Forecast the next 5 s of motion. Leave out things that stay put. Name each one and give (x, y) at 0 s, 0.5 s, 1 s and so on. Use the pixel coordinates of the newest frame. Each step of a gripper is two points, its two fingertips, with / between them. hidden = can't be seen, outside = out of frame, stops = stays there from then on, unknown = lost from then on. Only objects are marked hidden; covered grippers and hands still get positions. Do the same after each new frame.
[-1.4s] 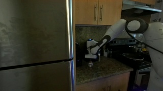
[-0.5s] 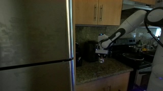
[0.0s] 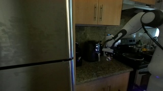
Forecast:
small clear container with pink contents: (109, 58) (110, 57) (111, 56) (112, 55) (112, 57) stops
gripper: (111, 58)/(109, 58) (113, 57)/(111, 56) (113, 56)/(112, 55) (113, 56)/(112, 55) (112, 59)/(111, 57) (111, 56)/(110, 53) (111, 54)/(109, 52) (115, 53)/(110, 51) (111, 54)/(107, 52) (106, 55)/(100, 53) (104, 56)/(98, 54)

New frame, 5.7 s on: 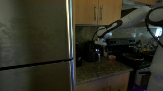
gripper: (99, 54)/(93, 52) (98, 52)/(92, 51) (97, 51)/(91, 50) (98, 49)/(93, 50) (99, 49)/(93, 50) (99, 50)/(94, 51) (99, 50)/(94, 51) (99, 50)/(94, 51) (99, 56)/(94, 56) (100, 52)/(94, 53) (101, 52)/(95, 53)

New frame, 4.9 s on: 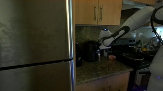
gripper: (101, 52)/(95, 53) (94, 50)/(88, 50) (94, 50)/(89, 51) (94, 50)/(89, 51) (96, 50)/(90, 51) (97, 50)/(91, 51) (96, 51)/(91, 52) stops

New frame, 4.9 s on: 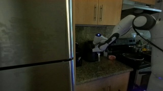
gripper: (96, 53)/(90, 53) (96, 53)/(90, 53) (94, 53)/(89, 53) (95, 42)/(89, 42) (96, 48)/(90, 47) (97, 50)/(92, 50) (97, 53)/(92, 53) (97, 49)/(91, 50) stops

